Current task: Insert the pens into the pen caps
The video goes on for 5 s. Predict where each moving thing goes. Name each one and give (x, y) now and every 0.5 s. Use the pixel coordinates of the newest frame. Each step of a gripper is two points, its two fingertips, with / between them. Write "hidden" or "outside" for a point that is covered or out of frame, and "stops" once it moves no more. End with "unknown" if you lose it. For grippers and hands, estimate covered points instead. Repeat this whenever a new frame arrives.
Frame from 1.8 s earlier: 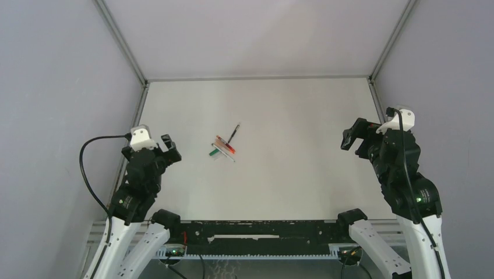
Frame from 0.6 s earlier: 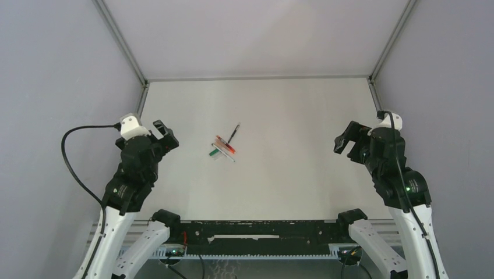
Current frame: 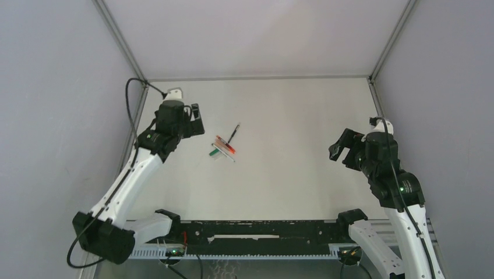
robot's left gripper: (176, 128)/(199, 124) (192, 126)/(211, 124) (204, 119)/(220, 114) (211, 119)/(223, 115) (212, 125)/(223, 121) (214, 130)/(224, 127) (216, 134)/(226, 131) (215, 136)/(227, 132) (214, 138)/(227, 135) (219, 140)/(232, 137) (222, 141)/(235, 138)
robot's right gripper: (331, 148)/(353, 155) (322, 154)/(341, 160) (315, 157)/(330, 163) stops

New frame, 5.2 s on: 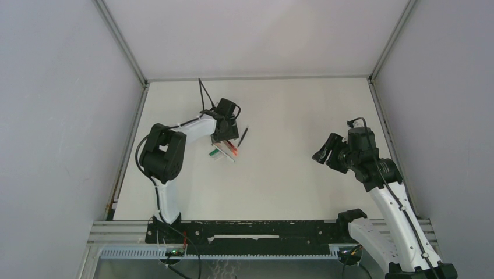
red pen: (230, 144) (229, 143) (229, 142) (231, 141) (233, 140) (234, 140) (234, 141) (233, 142) (235, 141) (236, 134) (241, 121)
robot's left gripper: (220, 141)/(234, 138) (216, 137)/(229, 134) (218, 135)/(229, 133) (223, 132)/(233, 130) (227, 132)/(236, 130) (229, 134)/(236, 134) (231, 134)/(234, 134) (232, 134)/(233, 134) (234, 134)/(235, 134) (234, 126)/(234, 126) (245, 111)/(246, 111)
robot's right gripper: (314, 157)/(326, 162) (314, 157)/(326, 162) (314, 157)/(326, 162) (314, 157)/(327, 162) (314, 157)/(327, 162) (314, 158)/(326, 163) (314, 158)/(326, 164) (314, 158)/(326, 164) (314, 158)/(326, 164) (314, 157)/(325, 163) (302, 139)/(314, 143)

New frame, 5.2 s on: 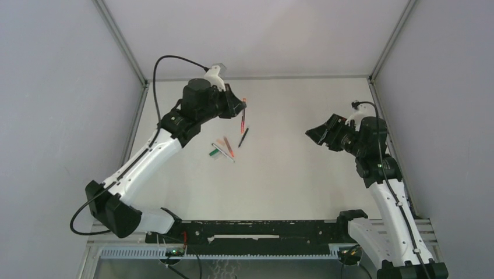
red pen: (243, 116) (252, 119) (261, 122) (266, 122) (266, 118) (266, 118) (272, 118) (283, 123) (278, 138) stops
robot's left gripper: (244, 104)/(245, 104) (258, 105)/(258, 105) (267, 111)/(267, 111) (270, 112)/(270, 113) (267, 105)/(268, 105) (267, 106)/(268, 106) (261, 105)/(270, 110) (250, 99)/(260, 109) (254, 113)/(265, 122) (264, 128)/(274, 137) (272, 138)/(277, 143)
robot's right gripper: (306, 132)/(318, 136) (276, 131)/(285, 126) (271, 128)/(281, 122) (264, 125)/(272, 120) (255, 133)/(260, 129) (256, 129)/(258, 127) (265, 124)/(265, 124) (280, 123)/(280, 123) (279, 133)/(279, 133) (279, 129)/(279, 129) (278, 125)/(278, 125)

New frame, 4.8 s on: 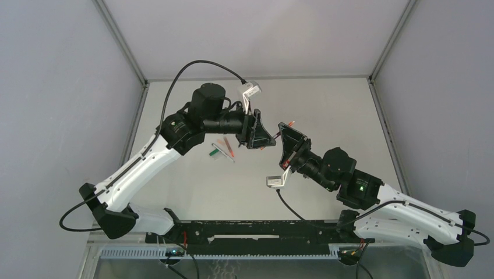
red pen: (277, 136) (278, 133) (275, 127) (259, 111) (259, 111) (261, 112) (262, 112) (264, 110) (270, 110) stops
robot's left gripper: (269, 134)/(276, 142) (276, 141)/(277, 142) (274, 135)/(275, 136) (259, 119)/(260, 120) (261, 122)/(261, 122) (263, 122)/(264, 122) (264, 123)/(265, 124) (264, 124)/(267, 128) (267, 129)/(267, 130) stops
robot's right gripper: (278, 126)/(278, 126) (278, 125)/(278, 125) (278, 133)/(276, 129) (275, 139)/(282, 128) (276, 108)/(283, 105) (263, 108)/(268, 109) (261, 110)/(261, 110) (262, 108)/(262, 108) (269, 107)/(269, 107) (263, 108)/(267, 108) (258, 111)/(259, 111)

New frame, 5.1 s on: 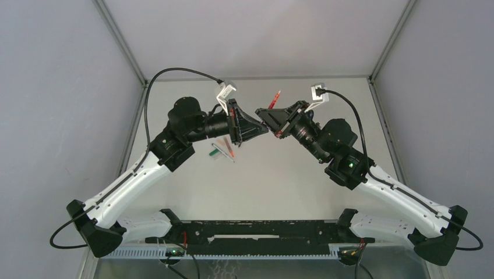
red pen: (270, 109) (287, 117) (303, 126) (303, 134) (303, 140) (303, 141) (302, 141) (300, 142) stops
robot's left gripper: (268, 127)/(268, 128) (257, 129)/(262, 135) (216, 138)/(226, 138) (208, 152)/(217, 149) (215, 145)/(226, 143) (216, 149)/(228, 147) (218, 151)/(229, 150) (219, 153)/(231, 152) (218, 159)/(229, 158) (215, 160)/(223, 159) (205, 157)/(213, 156)
robot's right gripper: (258, 111)/(258, 111) (279, 105)/(279, 105) (297, 127)/(297, 127) (299, 136)/(299, 136) (300, 140)/(300, 140) (299, 141)/(299, 141) (298, 141)/(298, 141) (297, 142)/(297, 142) (294, 143)/(294, 143) stops

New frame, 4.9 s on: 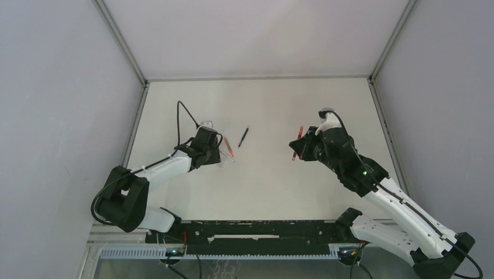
red pen: (297, 143) (297, 143) (296, 143) (292, 148) (288, 155) (286, 158) (286, 158) (287, 158) (287, 158) (290, 152) (293, 145)
robot's left gripper: (210, 158)/(218, 157) (204, 156)/(213, 154) (210, 157)/(218, 155) (211, 160)/(219, 158) (211, 161)/(219, 159) (213, 161)/(221, 159) (215, 161)/(220, 161) (215, 160)/(218, 160) (218, 157)/(218, 157) (214, 153)/(214, 153) (226, 125)/(226, 125)
robot's right gripper: (293, 144)/(293, 144) (293, 144)/(293, 144) (292, 144)/(292, 144) (290, 147)/(290, 147) (280, 159)/(280, 159) (279, 160)/(279, 160) (279, 160)/(279, 160) (279, 160)/(279, 160) (280, 160)/(280, 160) (282, 157)/(282, 157) (286, 143)/(286, 143)

